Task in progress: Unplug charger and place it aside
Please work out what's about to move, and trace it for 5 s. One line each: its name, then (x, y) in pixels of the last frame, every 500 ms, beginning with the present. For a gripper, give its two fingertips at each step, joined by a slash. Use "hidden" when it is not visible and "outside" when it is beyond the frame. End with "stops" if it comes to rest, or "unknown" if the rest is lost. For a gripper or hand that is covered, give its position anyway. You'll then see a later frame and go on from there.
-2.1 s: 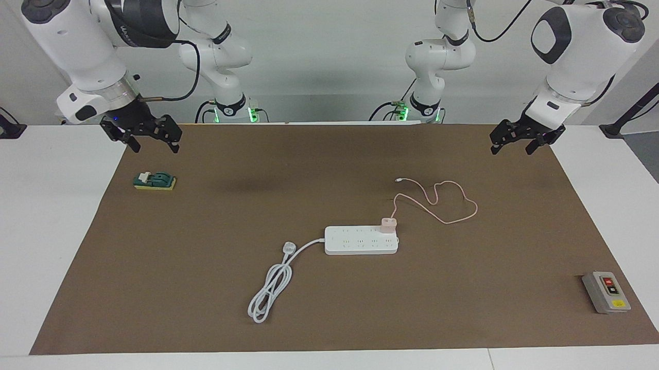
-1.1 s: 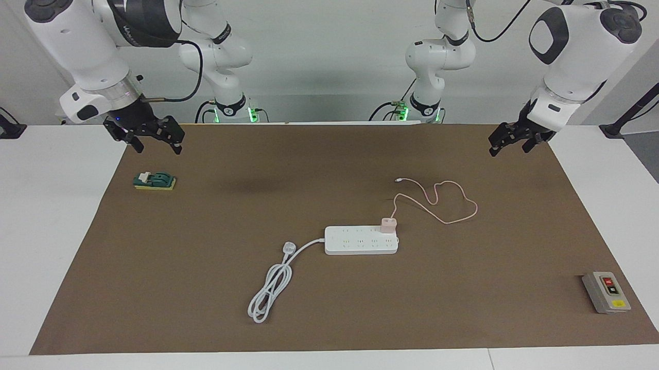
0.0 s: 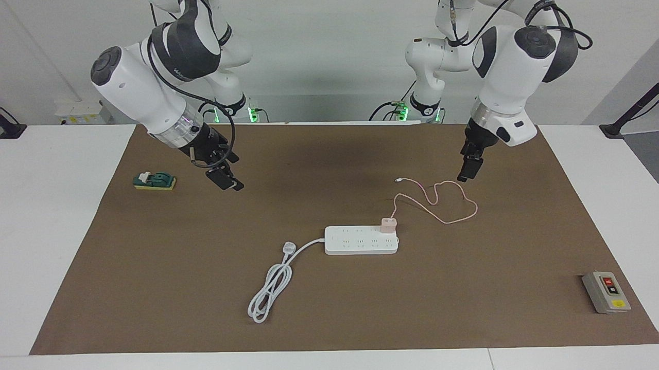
robot's left gripper: (464, 178)/(466, 154) (441, 204)/(434, 177) (423, 212)/(415, 186) (409, 220)/(400, 195) (396, 232)/(388, 206) (396, 234)/(388, 209) (394, 235)/(386, 210) (392, 235)/(385, 210) (390, 235)/(385, 212) (388, 232)/(385, 218) (388, 231)/(386, 223)
robot's right gripper: (235, 161)/(239, 186) (267, 181)/(264, 209) (294, 190)/(297, 216) (295, 196)/(297, 222) (318, 207)/(324, 233) (325, 220)/(331, 246) (332, 222)/(338, 247) (335, 223)/(342, 248) stops

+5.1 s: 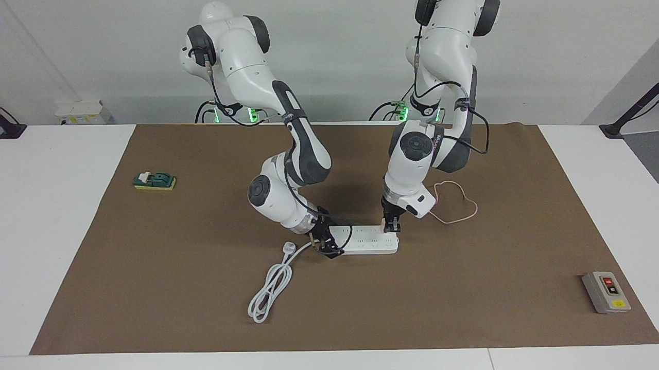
pink charger with cable: (388, 225) (388, 225) (388, 225) (388, 225) (392, 217) (403, 197) (412, 198) (455, 191) (515, 173) (504, 168) (474, 171)
robot's left gripper: (387, 231)/(386, 223) (387, 231)/(386, 223) (387, 231)/(386, 223) (387, 231)/(387, 222) (388, 228)/(388, 220) (401, 202)/(401, 193) (407, 202)/(412, 194) (454, 193)/(461, 188) (512, 171)/(520, 168) (501, 165)/(509, 164) (470, 170)/(476, 171)
robot's right gripper: (335, 228)/(342, 252) (336, 228)/(341, 252) (336, 228)/(341, 252) (336, 228)/(341, 252) (336, 228)/(341, 252) (336, 228)/(341, 252) (336, 228)/(341, 252) (336, 229)/(342, 253) (336, 229)/(342, 253) (334, 224)/(340, 248) (317, 218)/(324, 242)

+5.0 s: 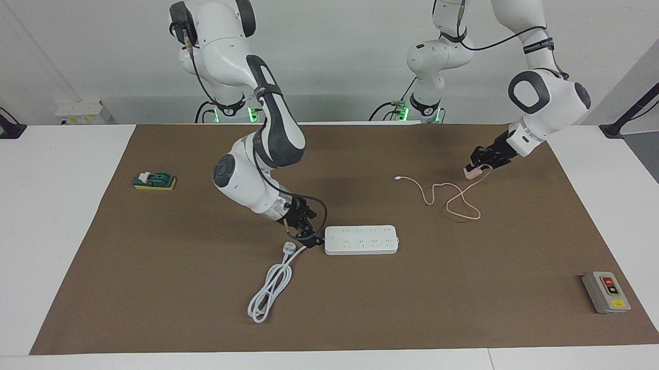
pink charger with cable: (473, 172) (473, 175) (474, 179) (475, 183) (477, 196) stops
robot's left gripper: (469, 170)/(476, 171) (468, 175)/(474, 177) (467, 175)/(483, 182) (482, 173)/(501, 180) (508, 172)/(530, 177) (536, 153)/(562, 153) (512, 146)/(539, 141) (508, 134)/(537, 128) (500, 136)/(530, 131) (495, 136)/(526, 133) (493, 135)/(526, 135)
robot's right gripper: (315, 218)/(322, 242) (283, 199)/(291, 222) (235, 191)/(253, 209) (184, 169)/(214, 177) (154, 157)/(188, 160) (152, 153)/(187, 156) (133, 151)/(169, 153) stops

